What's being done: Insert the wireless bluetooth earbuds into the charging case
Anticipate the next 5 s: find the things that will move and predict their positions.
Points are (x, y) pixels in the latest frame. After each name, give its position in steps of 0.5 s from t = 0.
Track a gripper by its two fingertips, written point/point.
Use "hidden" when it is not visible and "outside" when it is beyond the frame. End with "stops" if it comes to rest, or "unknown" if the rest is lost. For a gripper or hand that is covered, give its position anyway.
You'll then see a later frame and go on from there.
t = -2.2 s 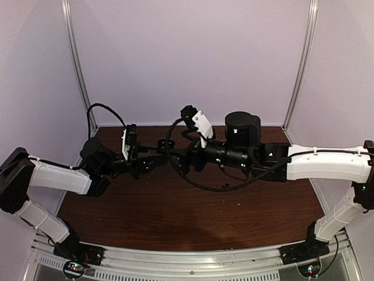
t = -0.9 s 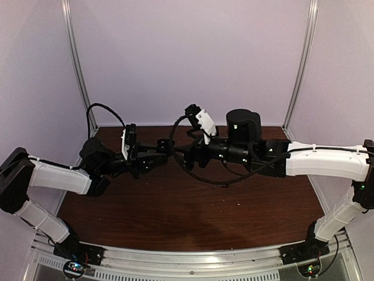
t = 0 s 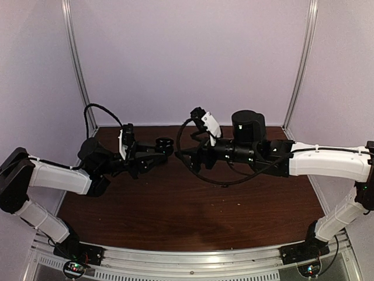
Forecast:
small black earbud: (224, 186) (224, 186) (224, 186) (224, 186) (224, 186) (224, 186) (224, 186) (224, 185) (223, 180) (217, 193) (214, 198)
right gripper: (175, 153)/(176, 155) (204, 151)/(205, 154) (222, 171)/(224, 175) (226, 181)/(227, 186) (225, 183)/(227, 188) (224, 184)/(227, 188) (224, 184)/(226, 188) (224, 184)/(225, 187) (223, 179)/(225, 182) (217, 190)/(219, 193) (213, 193)/(216, 198)

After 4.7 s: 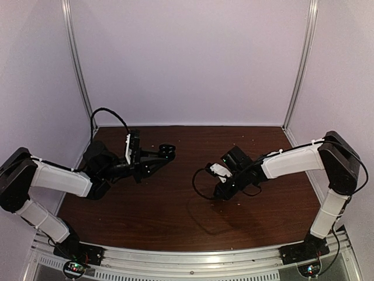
round black charging case: (167, 152) (167, 152) (167, 152) (167, 152) (167, 152) (167, 152) (167, 152) (169, 150) (175, 148) (180, 149) (180, 151)
small black earbud: (213, 198) (214, 198) (213, 198) (211, 198) (211, 199) (211, 199) (212, 193) (210, 163) (203, 135) (186, 143) (181, 145)
left gripper: (169, 160)/(165, 154) (169, 160)/(165, 154) (169, 160)/(165, 154) (169, 160)/(165, 154) (169, 160)/(165, 154) (168, 160)/(165, 154) (168, 160)/(165, 154) (171, 158)/(167, 152) (177, 155)/(172, 149) (181, 156)/(177, 151) (182, 158)/(178, 152)
right gripper: (213, 195)/(216, 198) (213, 194)/(216, 199) (212, 196)/(215, 200) (209, 195)/(213, 199) (209, 196)/(212, 199) (210, 197)/(213, 199) (212, 190)/(214, 192) (209, 160)/(211, 162) (202, 130)/(204, 133) (185, 138)/(187, 140) (180, 143)/(182, 145)

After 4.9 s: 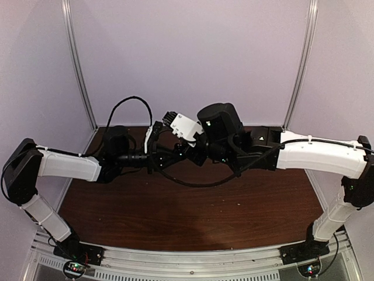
round black charging case: (181, 151) (180, 152) (179, 154) (179, 155) (180, 158) (179, 158) (177, 158) (174, 157) (175, 155) (170, 154) (177, 159)
small black earbud: (181, 145) hidden hidden hidden hidden hidden hidden hidden (176, 155) (173, 155) (178, 160)
left gripper: (182, 157)/(178, 152) (181, 158)/(177, 153) (180, 159)/(177, 154) (180, 161)/(177, 156) (181, 164)/(178, 158) (180, 164)/(176, 158) (178, 164)/(174, 157) (175, 163)/(171, 156) (175, 162)/(171, 155) (171, 163)/(168, 156) (177, 169)/(175, 160)
right gripper: (180, 142)/(182, 145) (178, 149)/(180, 151) (177, 152)/(179, 154) (177, 154)/(179, 156) (178, 157)/(179, 159) (176, 157)/(178, 160) (175, 157)/(176, 160) (172, 157)/(174, 160) (172, 141)/(175, 147) (187, 135)/(190, 140) (186, 135)/(189, 139)

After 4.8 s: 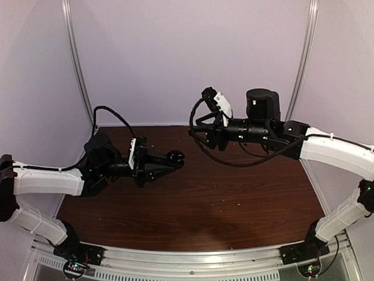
round black charging case: (175, 159) (181, 160) (183, 158) (185, 145) (187, 143) (187, 143) (188, 144) (190, 144) (190, 145) (177, 157) (176, 161)
left gripper: (176, 169)/(174, 160) (180, 168)/(178, 160) (183, 164)/(181, 157) (185, 151)/(183, 145) (186, 148)/(184, 142) (186, 149)/(184, 143) (187, 150)/(184, 143) (182, 149)/(180, 143) (161, 132)/(158, 129) (151, 130)/(149, 128) (147, 131)/(144, 128)
right gripper: (188, 131)/(191, 135) (183, 145)/(186, 148) (181, 153)/(184, 157) (195, 144)/(192, 158) (197, 139)/(191, 155) (190, 138)/(185, 153) (187, 139)/(184, 152) (190, 138)/(187, 149) (190, 140)/(187, 150) (177, 153)/(175, 162) (176, 156)/(174, 166)

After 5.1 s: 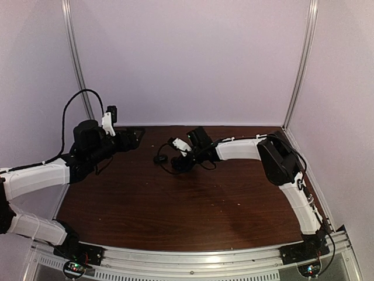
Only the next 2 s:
left gripper: (146, 131)/(143, 128) (144, 132)/(142, 129) (149, 130)/(145, 127) (159, 124)/(152, 119) (161, 144)/(153, 138)
right gripper: (175, 157)/(174, 167) (174, 158)/(174, 168) (180, 153)/(181, 164) (212, 129)/(217, 142) (228, 139)/(232, 152)

